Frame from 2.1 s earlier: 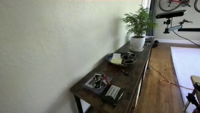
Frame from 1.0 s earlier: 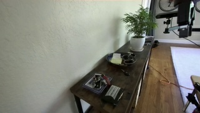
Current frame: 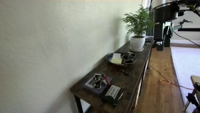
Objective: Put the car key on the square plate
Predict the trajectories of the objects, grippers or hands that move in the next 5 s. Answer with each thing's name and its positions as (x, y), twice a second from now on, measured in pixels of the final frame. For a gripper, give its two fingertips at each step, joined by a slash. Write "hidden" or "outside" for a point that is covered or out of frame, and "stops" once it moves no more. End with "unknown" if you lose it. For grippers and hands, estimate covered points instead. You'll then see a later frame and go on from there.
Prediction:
gripper: (166, 47)/(160, 50) (158, 52)/(150, 56) (144, 58)/(135, 62) (143, 59)/(134, 63) (143, 64)/(134, 68) (138, 68)/(130, 73) (135, 67)/(127, 71) (135, 67)/(127, 71) (132, 65)/(124, 70) (130, 66)/(123, 70) (131, 68)/(123, 72)

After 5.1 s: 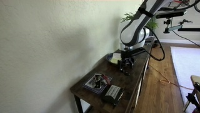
black car key: (125, 73) (125, 73) (126, 73) (125, 73) (124, 70) (120, 68) (115, 67) (110, 67) (105, 69) (100, 73) (98, 75)
gripper: (131, 69)/(123, 73) (131, 70)/(123, 74) (130, 72)/(125, 74) (128, 72)/(125, 74) (126, 70)/(123, 72) (122, 68)/(119, 70) (117, 66)/(114, 68) (112, 67)/(109, 69) (107, 67)/(104, 70) (103, 72)/(100, 75) (100, 75)/(98, 78)

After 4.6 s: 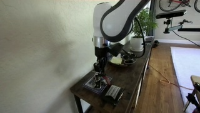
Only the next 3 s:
gripper: (102, 73)/(100, 76) (99, 75)/(97, 78) (98, 72)/(96, 75) (102, 70)/(97, 75) (105, 67)/(99, 74) (111, 62)/(106, 68) (117, 59)/(111, 64)

